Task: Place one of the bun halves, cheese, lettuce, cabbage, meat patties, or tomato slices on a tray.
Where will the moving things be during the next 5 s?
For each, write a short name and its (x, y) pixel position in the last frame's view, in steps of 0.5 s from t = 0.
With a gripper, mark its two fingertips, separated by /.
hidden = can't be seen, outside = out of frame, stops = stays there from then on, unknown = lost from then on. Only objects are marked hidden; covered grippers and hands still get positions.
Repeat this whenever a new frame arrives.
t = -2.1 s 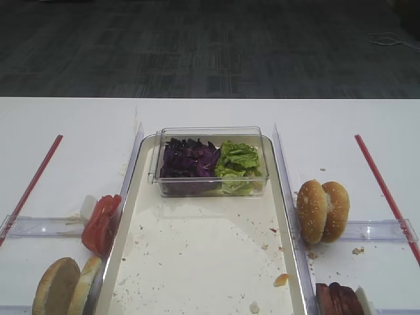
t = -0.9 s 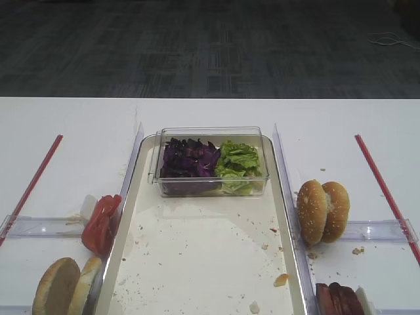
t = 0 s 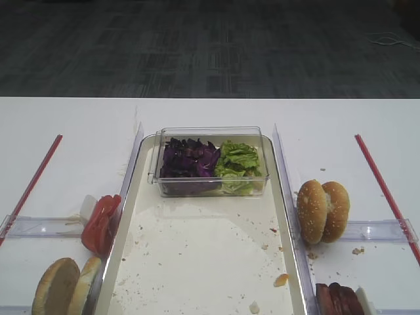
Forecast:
plain bun half: (83, 289) (83, 289) (83, 289) (83, 289) (83, 289) (83, 289) (82, 289) (88, 272) (121, 245) (171, 229) (199, 215)
robot's left gripper: outside outside outside (36, 264)/(72, 269) (69, 291)/(105, 299) (67, 301)/(101, 312) (75, 300)/(84, 304) (84, 281)/(92, 284) (113, 235)/(121, 237) (191, 217)/(199, 217) (203, 213)/(210, 212)

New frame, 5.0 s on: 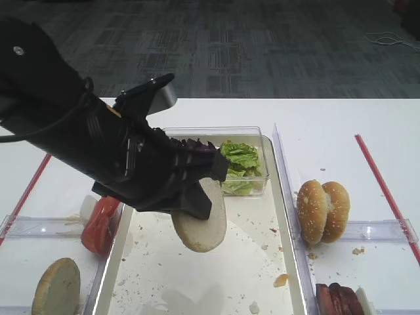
plain bun half: (199, 215) (193, 232) (192, 241) (202, 249) (213, 257) stops
robot's left gripper: (203, 213)/(210, 212) (196, 235)/(202, 234) (194, 245)/(200, 244) (190, 249)/(203, 246) (178, 246)/(208, 239) (183, 220)/(214, 213) (183, 172)/(216, 163) (99, 194)/(135, 200) (60, 197)/(97, 207) outside/(17, 186) outside

